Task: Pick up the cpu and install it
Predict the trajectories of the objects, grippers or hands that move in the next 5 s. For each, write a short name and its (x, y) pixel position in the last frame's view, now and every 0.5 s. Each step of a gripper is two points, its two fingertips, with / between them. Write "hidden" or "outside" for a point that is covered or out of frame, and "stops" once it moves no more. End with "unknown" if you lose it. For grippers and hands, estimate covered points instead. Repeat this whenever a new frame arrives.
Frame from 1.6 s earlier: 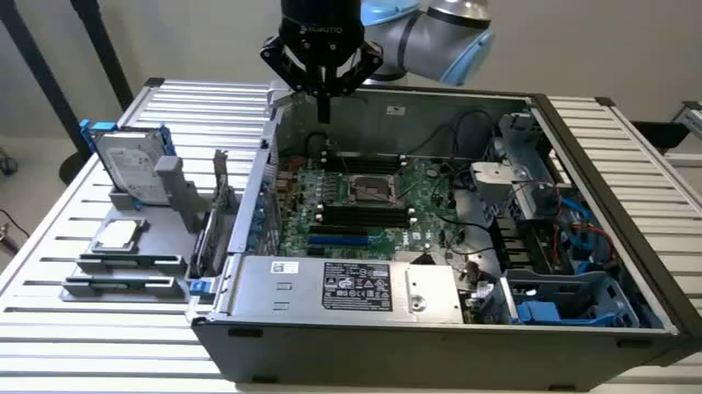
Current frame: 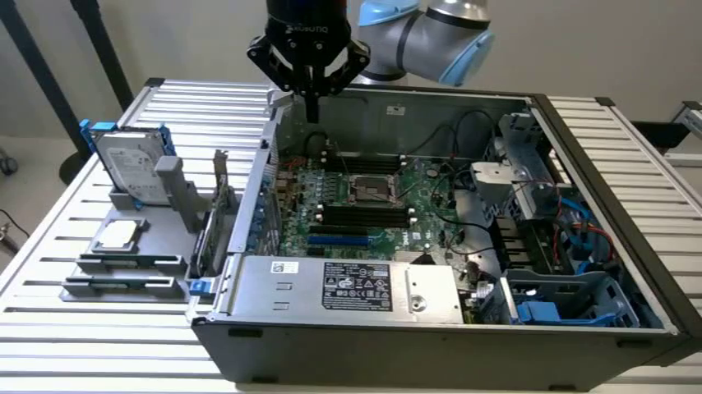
gripper: (314, 121)/(314, 121) (296, 120)/(295, 120) (277, 120)/(276, 120) (258, 120)/(257, 119) (239, 119)/(238, 119) (220, 119)/(219, 119) (200, 119)/(200, 119) (181, 119)/(180, 119) (162, 119)/(161, 119) (142, 119)/(142, 119) (123, 119)/(122, 119)

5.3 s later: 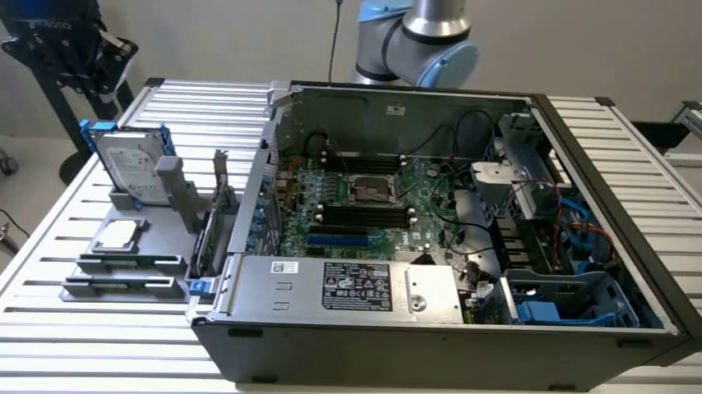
gripper: (111, 119)/(111, 119) (93, 120)/(92, 119) (80, 122)/(79, 122) (79, 125)/(78, 125) (78, 126)/(78, 126) (78, 126)/(78, 126) (78, 126)/(78, 126) (78, 126)/(77, 126) (88, 126)/(68, 126) (97, 127)/(59, 126) (104, 132)/(56, 132)

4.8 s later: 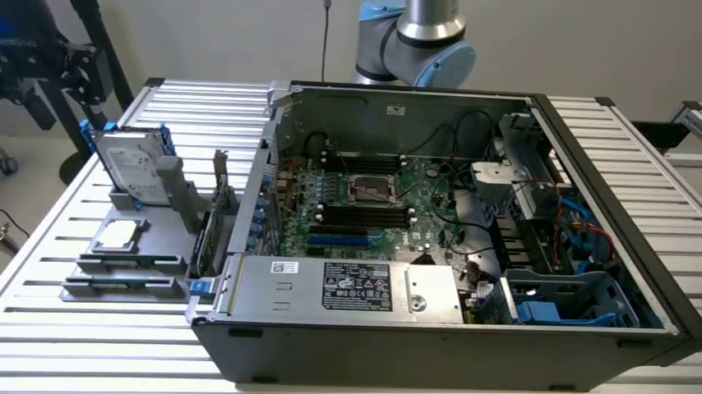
gripper: (102, 130)/(56, 129) (105, 137)/(57, 137) (105, 146)/(58, 146) (106, 156)/(59, 156) (108, 165)/(62, 165) (111, 173)/(65, 173) (115, 180)/(69, 181) (118, 187)/(73, 187) (121, 192)/(76, 192) (121, 196)/(78, 196) (121, 201)/(78, 200)

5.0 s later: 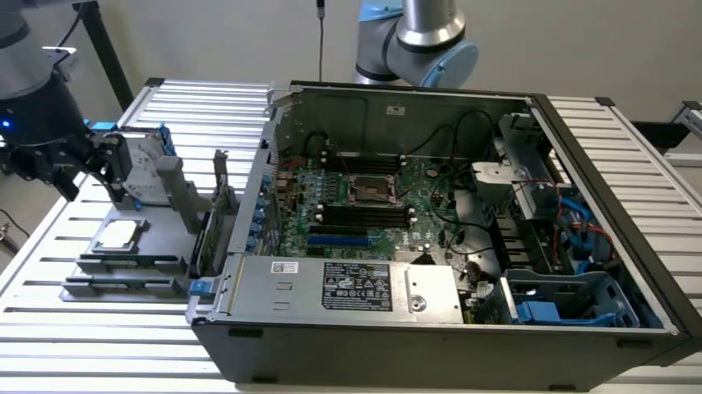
gripper: (121, 201)/(78, 200) (120, 205)/(78, 204) (120, 209)/(78, 209) (121, 214)/(80, 213) (124, 217)/(84, 216) (127, 220)/(87, 219) (129, 223)/(91, 222) (132, 226)/(94, 225) (133, 228)/(95, 227) stops

